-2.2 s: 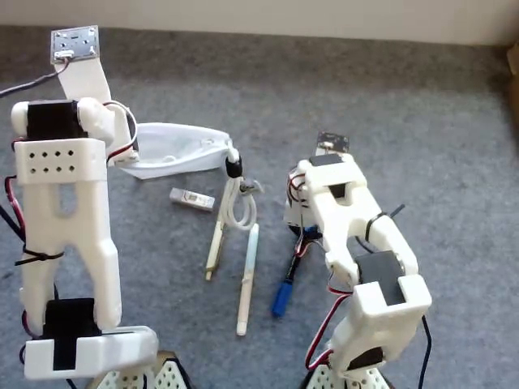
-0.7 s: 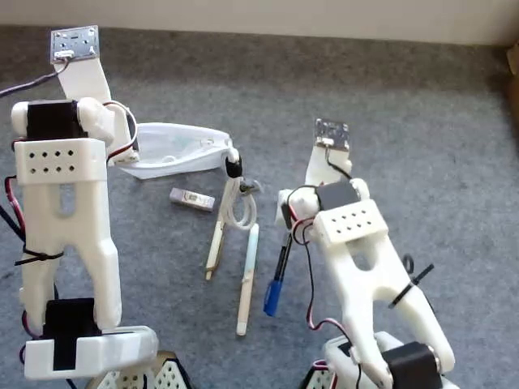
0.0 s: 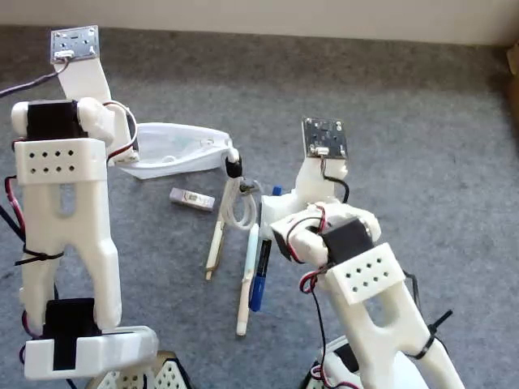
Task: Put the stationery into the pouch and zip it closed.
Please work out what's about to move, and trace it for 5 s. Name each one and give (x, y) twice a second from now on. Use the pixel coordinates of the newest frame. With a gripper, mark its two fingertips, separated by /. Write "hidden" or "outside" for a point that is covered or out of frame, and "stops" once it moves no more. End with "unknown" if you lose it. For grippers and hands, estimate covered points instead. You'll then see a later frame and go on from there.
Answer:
blue marker: (265, 250) (250, 240) (229, 221) (206, 192) (194, 161) (185, 137) (182, 124) (176, 115) (172, 115) (169, 126) (171, 149)
right gripper: (268, 208)/(280, 209) (247, 198)/(261, 196) (217, 186)/(234, 179) (195, 160)/(212, 153) (186, 130)/(206, 125) (183, 107)/(208, 104) (177, 99)/(201, 94) (170, 91)/(194, 86) (165, 91)/(188, 86) (160, 107)/(178, 100) (165, 139)/(183, 126)

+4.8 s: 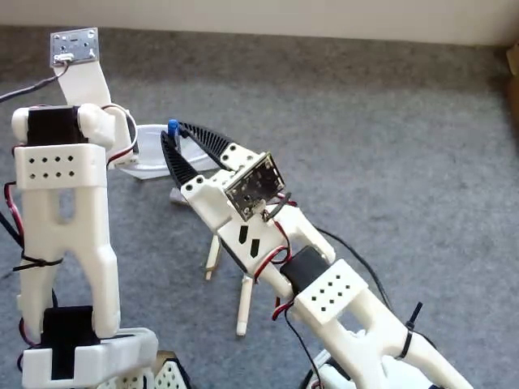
blue marker: (173, 142) (169, 159) (162, 160) (160, 160) (160, 160) (160, 160) (160, 160) (158, 158) (150, 157) hidden hidden
white zipper pouch: (170, 151) (170, 151) (170, 151) (170, 151) (170, 151) (170, 151) (170, 151) (168, 149) (160, 147) (153, 145) (148, 144)
left gripper: (124, 161)/(130, 156) (124, 161)/(130, 156) (124, 161)/(130, 156) (124, 161)/(130, 156) (124, 161)/(130, 156) (124, 161)/(130, 156) (124, 161)/(130, 156) (121, 160)/(127, 154) (114, 157)/(119, 151) (107, 155)/(113, 149) (102, 153)/(108, 148)
right gripper: (162, 131)/(178, 122) (170, 150)/(189, 131) (175, 155)/(196, 134) (182, 162)/(203, 140) (194, 175)/(214, 153) (210, 191)/(227, 170) (226, 207)/(240, 187) (238, 218)/(255, 201) (245, 231)/(263, 218) (244, 239)/(264, 227) (243, 244)/(264, 234)

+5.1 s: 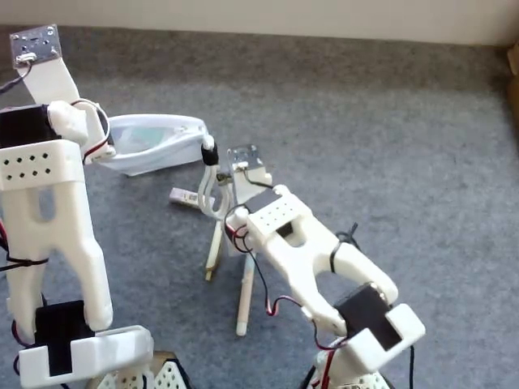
pastel pink and blue pen: (247, 280) (253, 280) (259, 280) (263, 281) (265, 278) (256, 272) (238, 264) (218, 226) (199, 187) (179, 143) (174, 117)
white zipper pouch: (147, 143) (147, 143) (149, 143) (152, 143) (159, 143) stops
left gripper: (101, 153)/(107, 148) (101, 153)/(107, 148) (104, 153)/(109, 148) (108, 153)/(114, 148) (114, 153)/(120, 148) stops
right gripper: (243, 245)/(264, 235) (247, 244)/(261, 239) (250, 242)/(262, 239) (253, 241)/(264, 238) (256, 236)/(268, 234) (244, 230)/(259, 226) (223, 224)/(241, 217) (202, 192)/(221, 184) (187, 155)/(207, 148) (176, 113)/(201, 108) (177, 89)/(207, 86)

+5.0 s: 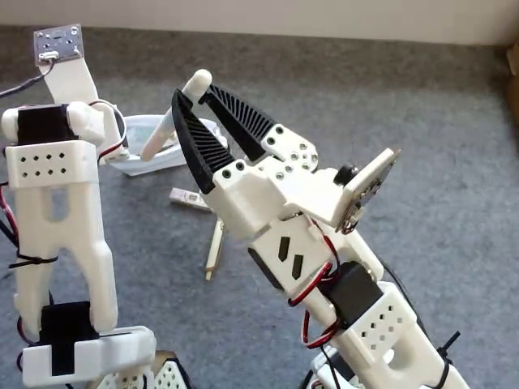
blue marker: (149, 152) (150, 152) (151, 151) (152, 151) (152, 152) (158, 148) (158, 148) (154, 149) (148, 153) (132, 154) (102, 155)
pastel pink and blue pen: (174, 117) (184, 94) (185, 101) (175, 129) (166, 144) (166, 153) (166, 153) (162, 154) (157, 157) (141, 158) (111, 157)
white zipper pouch: (159, 143) (159, 143) (160, 143) (161, 143) (161, 143) (162, 144) (162, 144) (157, 146) (151, 150) (136, 151) (106, 151)
left gripper: (114, 153)/(120, 148) (114, 153)/(120, 148) (115, 153)/(121, 148) (117, 154)/(122, 148) (117, 154)/(122, 148) (117, 156)/(122, 150) (116, 156)/(122, 151) (112, 158)/(118, 153) (107, 164)/(113, 159) (92, 167)/(98, 161) (65, 170)/(70, 164)
right gripper: (177, 89)/(207, 86) (183, 70)/(209, 65) (180, 80)/(201, 74) (173, 112)/(197, 100) (181, 127)/(214, 104) (181, 126)/(203, 111) (186, 133)/(192, 130) (193, 130)/(199, 127) (210, 141)/(216, 138) (221, 174)/(227, 171) (226, 199)/(233, 196)

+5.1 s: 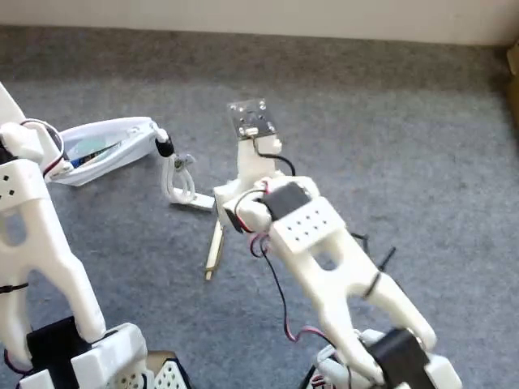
blue marker: (96, 155) (96, 155) (95, 154) (95, 154) (95, 154) (95, 154) (95, 154) (95, 154) (95, 154) (112, 154) (156, 153)
pastel pink and blue pen: (105, 157) (104, 157) (104, 157) (104, 157) (104, 157) (104, 157) (104, 157) (104, 157) (104, 157) (121, 157) (165, 156)
cream pen: (219, 230) (219, 230) (219, 230) (219, 230) (219, 230) (228, 233) (250, 242) (264, 249) (268, 252) (271, 252) (272, 245)
white zipper pouch: (100, 151) (100, 151) (99, 151) (99, 151) (99, 151) (99, 151) (99, 151) (99, 151) (99, 151) (116, 150) (160, 149)
left gripper: (59, 171)/(64, 165) (59, 171)/(64, 165) (58, 171)/(63, 165) (58, 171)/(63, 165) (58, 171)/(63, 165) (58, 171)/(63, 165) (58, 171)/(63, 165) (58, 171)/(63, 165) (58, 171)/(63, 165) (74, 168)/(79, 162) (114, 161)/(120, 156)
right gripper: (227, 204)/(234, 201) (222, 206)/(234, 202) (222, 201)/(240, 197) (220, 201)/(239, 198) (218, 205)/(235, 202) (224, 207)/(237, 205) (238, 214)/(248, 211) (249, 223)/(259, 219) (254, 227)/(264, 223) (257, 227)/(267, 223) (258, 220)/(268, 216)

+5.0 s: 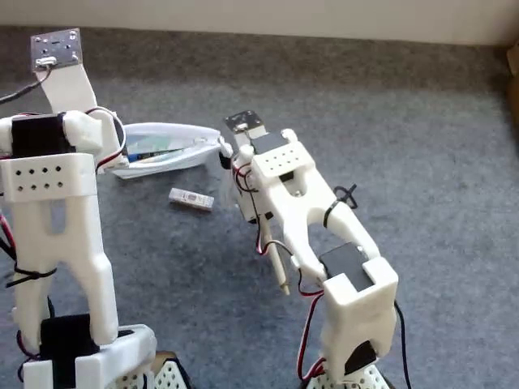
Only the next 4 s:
cream pen: (272, 245) (273, 244) (275, 244) (280, 235) (274, 222) (251, 204) (222, 183) (193, 161) (158, 117)
right gripper: (258, 220)/(268, 216) (260, 219)/(271, 215) (262, 219)/(273, 215) (268, 210)/(279, 207) (261, 195)/(274, 191) (239, 176)/(253, 171) (212, 153)/(229, 149) (185, 131)/(204, 126) (152, 90)/(173, 85)

